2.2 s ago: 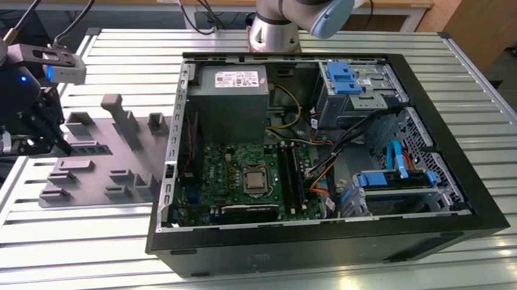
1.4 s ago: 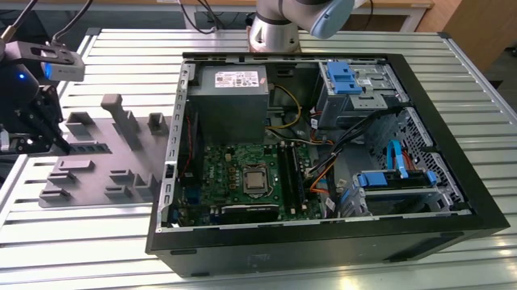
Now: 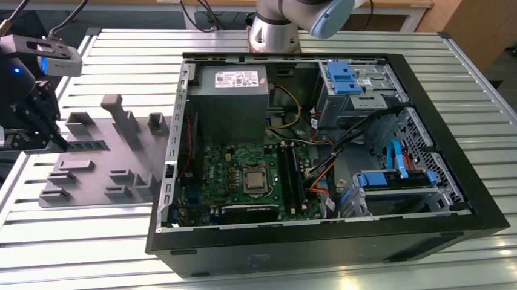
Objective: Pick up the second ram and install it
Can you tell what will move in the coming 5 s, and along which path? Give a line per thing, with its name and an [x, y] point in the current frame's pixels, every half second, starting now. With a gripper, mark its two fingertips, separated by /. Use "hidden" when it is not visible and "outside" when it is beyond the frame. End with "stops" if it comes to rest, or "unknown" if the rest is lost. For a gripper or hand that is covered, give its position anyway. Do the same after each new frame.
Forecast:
RAM stick: [67, 147] [66, 146] [65, 145] [64, 143] [63, 142] [62, 141] [60, 140] [59, 139] [57, 137] [55, 135] [53, 133]
gripper: [64, 151]/[64, 153] [63, 149]/[62, 151] [62, 148]/[61, 150] [61, 147]/[60, 149] [60, 146]/[59, 148] [59, 145]/[58, 147] [58, 144]/[57, 146] [57, 143]/[56, 145] [56, 142]/[55, 143] [54, 140]/[53, 142] [52, 138]/[51, 140]

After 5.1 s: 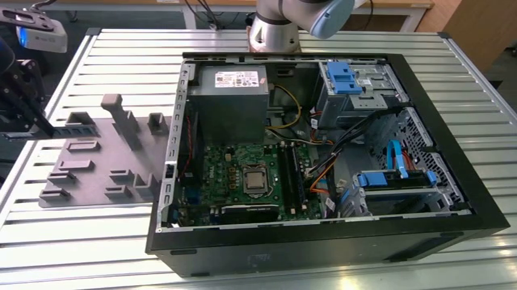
RAM stick: [53, 133] [51, 131] [49, 130] [47, 129] [47, 128] [46, 127] [45, 126] [44, 125] [43, 124] stops
gripper: [51, 137]/[51, 139] [50, 136]/[49, 138] [49, 134]/[48, 136] [48, 134]/[47, 136] [47, 133]/[46, 135] [46, 132]/[45, 134] [45, 131]/[44, 133] [44, 130]/[43, 132] [43, 129]/[42, 131] stops

